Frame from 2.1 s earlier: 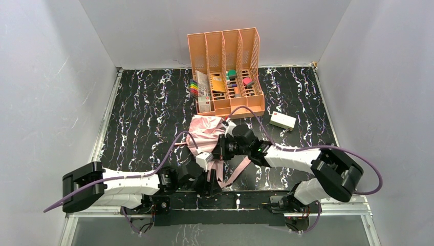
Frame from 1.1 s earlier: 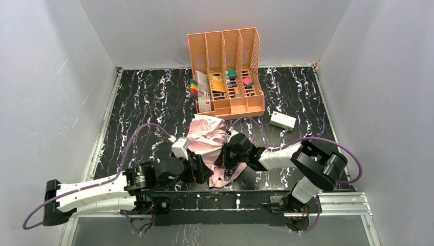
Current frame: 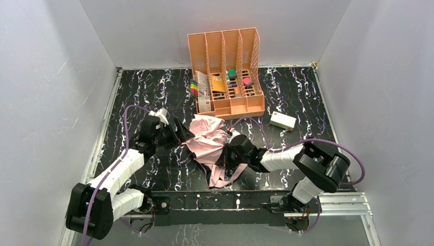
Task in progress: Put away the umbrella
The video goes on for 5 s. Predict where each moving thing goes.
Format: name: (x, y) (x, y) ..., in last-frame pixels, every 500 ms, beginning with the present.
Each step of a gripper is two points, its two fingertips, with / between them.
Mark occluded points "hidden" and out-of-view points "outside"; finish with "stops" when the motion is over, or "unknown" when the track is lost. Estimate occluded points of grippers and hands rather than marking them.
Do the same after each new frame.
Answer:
robot's left gripper: (182, 142)/(194, 136) (184, 144)/(191, 138) (189, 147)/(194, 140) (192, 142)/(196, 137) (193, 132)/(196, 129) (193, 132)/(196, 128) (192, 135)/(196, 130) (195, 124)/(195, 123) (204, 106)/(204, 106) (217, 121)/(217, 121) (221, 156)/(221, 156)

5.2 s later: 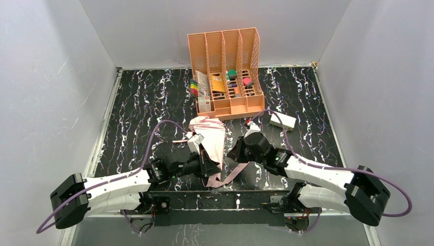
robot's left gripper: (221, 170)/(221, 170) (215, 183)/(215, 183) (210, 186)/(215, 187) (210, 186)/(216, 188) (202, 165)/(216, 167) (187, 132)/(203, 127) (188, 129)/(201, 122) (192, 136)/(202, 127) (197, 129)/(204, 122) (202, 121)/(205, 117) (205, 117)/(205, 117)
robot's right gripper: (227, 154)/(229, 154) (218, 153)/(218, 153) (207, 158)/(207, 158) (207, 163)/(207, 163) (209, 163)/(209, 163) (212, 162)/(212, 162) stops

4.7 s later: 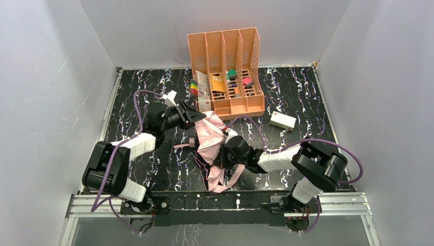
robot's left gripper: (202, 120)/(206, 116) (206, 117)/(206, 117) (212, 116)/(212, 116) (217, 135)/(217, 135) (224, 168)/(224, 168) (225, 175)/(225, 175) (224, 182)/(229, 184) (223, 187)/(229, 190) (224, 190)/(229, 192) (220, 180)/(230, 184) (196, 131)/(210, 129)
robot's right gripper: (215, 163)/(215, 163) (215, 163)/(215, 163) (215, 163)/(215, 163) (214, 162)/(214, 162) (218, 165)/(219, 165) (228, 165)/(229, 165) (230, 152)/(230, 152) (219, 157)/(219, 157) (220, 167)/(220, 167) stops

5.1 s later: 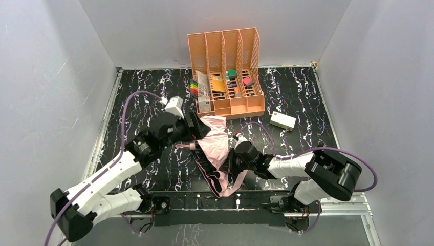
robot's left gripper: (196, 130)/(210, 129) (195, 123)/(207, 118) (205, 125)/(215, 119) (216, 110)/(222, 107) (215, 105)/(221, 102) (192, 117)/(205, 111) (200, 132)/(213, 126) (211, 122)/(221, 119) (214, 118)/(224, 115) (213, 116)/(224, 115) (219, 120)/(229, 124)

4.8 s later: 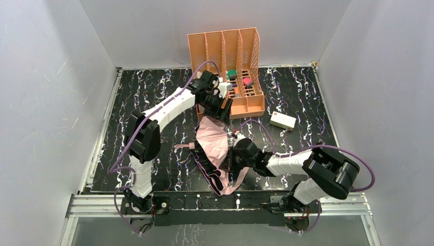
robot's left gripper: (219, 121)/(228, 124) (219, 117)/(225, 120) (220, 117)/(226, 120) (223, 120)/(223, 120) (207, 102)/(207, 102) (198, 102)/(198, 102) (214, 129)/(214, 129) (220, 159)/(220, 159) (217, 176)/(218, 176) (216, 177)/(221, 178) (217, 181)/(220, 181)
robot's right gripper: (221, 168)/(221, 168) (221, 168)/(221, 168) (221, 168)/(221, 168) (221, 168)/(221, 168) (221, 168)/(221, 168) (220, 167)/(220, 167) (215, 166)/(215, 166) (217, 166)/(217, 166) (228, 157)/(228, 157) (218, 157)/(218, 157) (210, 160)/(210, 160)

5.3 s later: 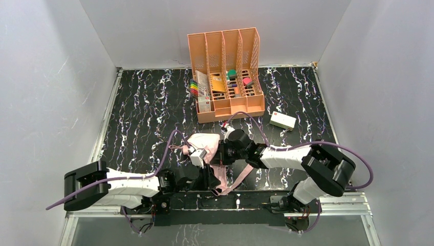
pink folding umbrella: (209, 160) (210, 160) (214, 160) (219, 160) (219, 160) (219, 160) (219, 160) (218, 160) (218, 160) (219, 161) (219, 164)
robot's left gripper: (217, 181)/(220, 182) (208, 174)/(217, 176) (186, 145)/(202, 145) (189, 139)/(205, 136) (198, 138)/(211, 134) (210, 139)/(214, 137) (212, 127)/(212, 127) (207, 124)/(218, 124) (208, 142)/(218, 148) (208, 150)/(217, 160) (209, 158)/(217, 166)
robot's right gripper: (211, 162)/(211, 162) (214, 164)/(214, 164) (219, 161)/(219, 161) (225, 162)/(225, 162) stops

